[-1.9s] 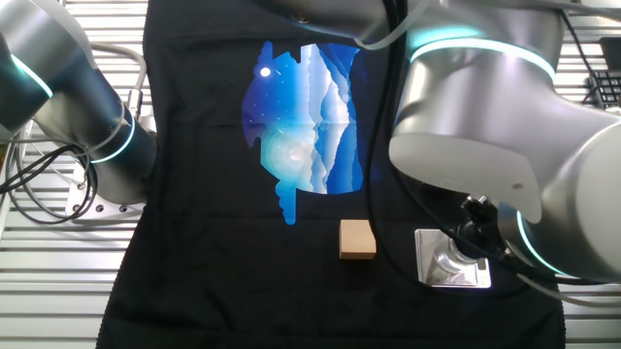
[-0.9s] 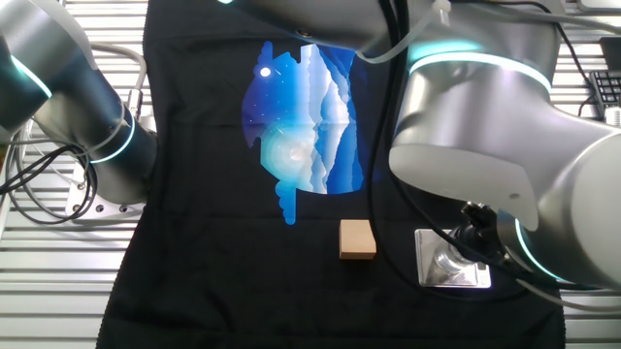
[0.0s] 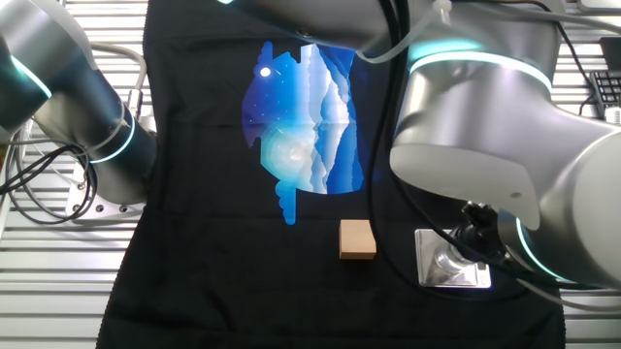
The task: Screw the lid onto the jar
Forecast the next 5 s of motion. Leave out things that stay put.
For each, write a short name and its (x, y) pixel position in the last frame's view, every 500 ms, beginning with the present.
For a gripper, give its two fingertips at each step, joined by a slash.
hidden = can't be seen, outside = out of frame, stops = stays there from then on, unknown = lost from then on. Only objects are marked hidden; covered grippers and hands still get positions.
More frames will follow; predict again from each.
gripper: (482, 223)/(494, 234) (482, 222)/(494, 233) (480, 222)/(492, 232) (477, 224)/(488, 234) (477, 224)/(489, 235) (477, 225)/(488, 236) (476, 224)/(487, 235) (475, 224)/(487, 235) (472, 221)/(494, 240) (465, 213)/(504, 248) (467, 214)/(503, 253)

